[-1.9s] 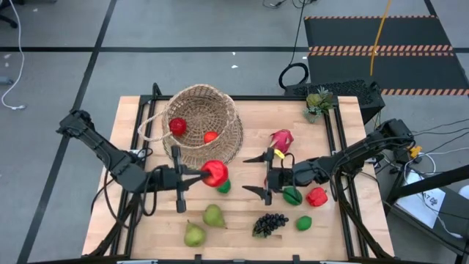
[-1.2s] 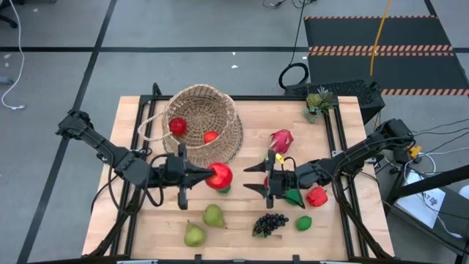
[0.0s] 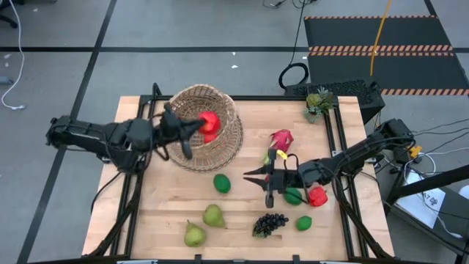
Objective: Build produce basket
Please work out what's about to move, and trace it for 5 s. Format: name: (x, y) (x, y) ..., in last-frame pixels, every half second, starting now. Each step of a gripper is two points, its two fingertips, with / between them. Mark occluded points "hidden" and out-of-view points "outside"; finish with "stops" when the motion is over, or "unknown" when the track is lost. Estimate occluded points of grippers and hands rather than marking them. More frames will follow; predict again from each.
red apple: (209, 122) (203, 112) (199, 105) hidden hidden (204, 114) stops
robot's left gripper: (205, 120)/(205, 120) (197, 101)/(197, 101) (201, 101)/(201, 101) (202, 105)/(202, 105) (202, 105)/(202, 106) (201, 105)/(203, 106) (202, 106)/(206, 109) (197, 112)/(201, 116) (200, 123)/(203, 128) (203, 138)/(205, 144) (206, 148)/(207, 154)
robot's right gripper: (243, 176)/(243, 173) (242, 170)/(242, 167) (242, 171)/(242, 168) (242, 171)/(242, 168) (242, 171)/(242, 168) (242, 171)/(242, 168) (242, 169)/(242, 166) (247, 165)/(248, 162) (268, 183)/(269, 181) (304, 187)/(307, 183) (316, 183)/(324, 176)

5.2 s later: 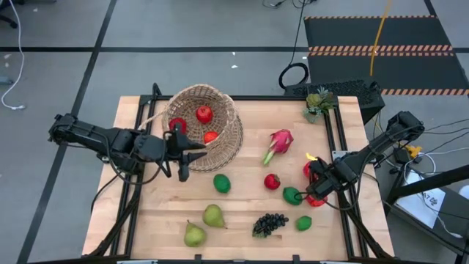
robot's right gripper: (318, 182)/(325, 175) (320, 182)/(328, 176) (318, 180)/(325, 174) (310, 180)/(317, 175) (308, 177)/(316, 173) (310, 182)/(318, 177) (314, 177)/(322, 172) (314, 176)/(319, 172) (312, 174)/(316, 171) stops

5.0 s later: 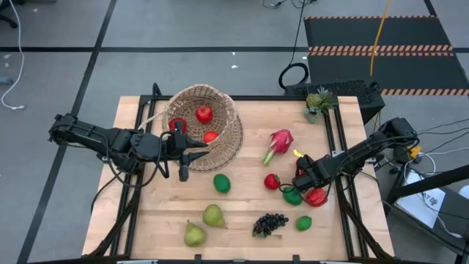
red apple: (306, 170) (306, 170) (290, 162) (275, 158) (260, 158) (252, 160) (249, 163) (248, 166) (248, 165) (247, 160) (246, 156)
robot's right gripper: (310, 173)/(314, 171) (311, 173)/(311, 173) (300, 172)/(300, 172) (282, 159)/(282, 159) (267, 159)/(267, 159) (257, 160)/(257, 160) (256, 156)/(256, 156) (254, 155)/(254, 155) stops

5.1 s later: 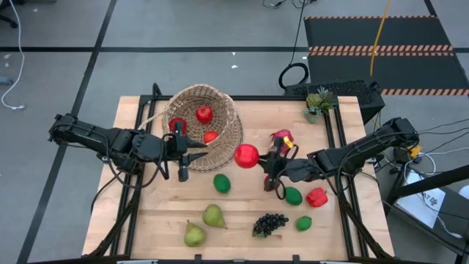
red apple: (246, 155) (246, 157) (246, 161) (247, 166) (247, 166) (248, 168) stops
robot's left gripper: (208, 146)/(208, 153) (212, 149)/(212, 157) (222, 144)/(224, 166) (238, 150)/(237, 175) (243, 152)/(241, 177) (247, 159)/(242, 183) (246, 160)/(243, 179) (246, 161)/(242, 181) (248, 156)/(246, 180) (250, 156)/(248, 180) (250, 159)/(248, 180)

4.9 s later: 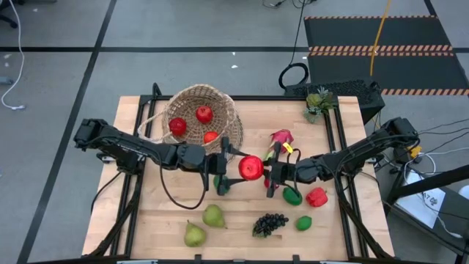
red apple: (251, 168) (251, 170) (232, 149) (213, 127) (196, 109) (198, 115) (198, 119) (193, 131) (188, 137) stops
robot's left gripper: (250, 159)/(248, 180) (250, 159)/(247, 181) (239, 150)/(238, 172) (201, 110)/(209, 130) (190, 104)/(200, 120) (189, 111)/(197, 126) (187, 113)/(197, 129) (185, 115)/(193, 132) (189, 108)/(198, 126) (189, 112)/(197, 130) (202, 140)/(204, 156)
robot's right gripper: (248, 163)/(249, 163) (249, 170)/(250, 160) (260, 178)/(262, 159) (263, 178)/(265, 158) (263, 176)/(265, 156) (263, 176)/(266, 157) (263, 176)/(266, 157) (263, 176)/(266, 157) (263, 176)/(266, 157) (264, 183)/(268, 166) (282, 199)/(285, 184)

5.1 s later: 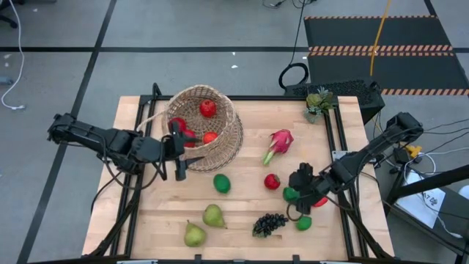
red bell pepper: (317, 197) (317, 197) hidden hidden hidden hidden hidden hidden (257, 175) (259, 169) (261, 164)
robot's left gripper: (203, 142)/(205, 157) (202, 142)/(204, 157) (202, 142)/(203, 157) (202, 142)/(203, 157) (202, 142)/(204, 157) (202, 142)/(204, 157) (202, 142)/(204, 157) (203, 142)/(205, 157) (207, 144)/(209, 159) (222, 146)/(224, 161) (245, 158)/(244, 173)
robot's right gripper: (288, 200)/(290, 184) (305, 205)/(303, 188) (318, 208)/(314, 190) (320, 207)/(314, 189) (314, 208)/(311, 190) (313, 211)/(311, 196) (298, 207)/(298, 192) (277, 194)/(279, 178) (251, 183)/(255, 165) (257, 170)/(257, 151) (263, 171)/(260, 152)

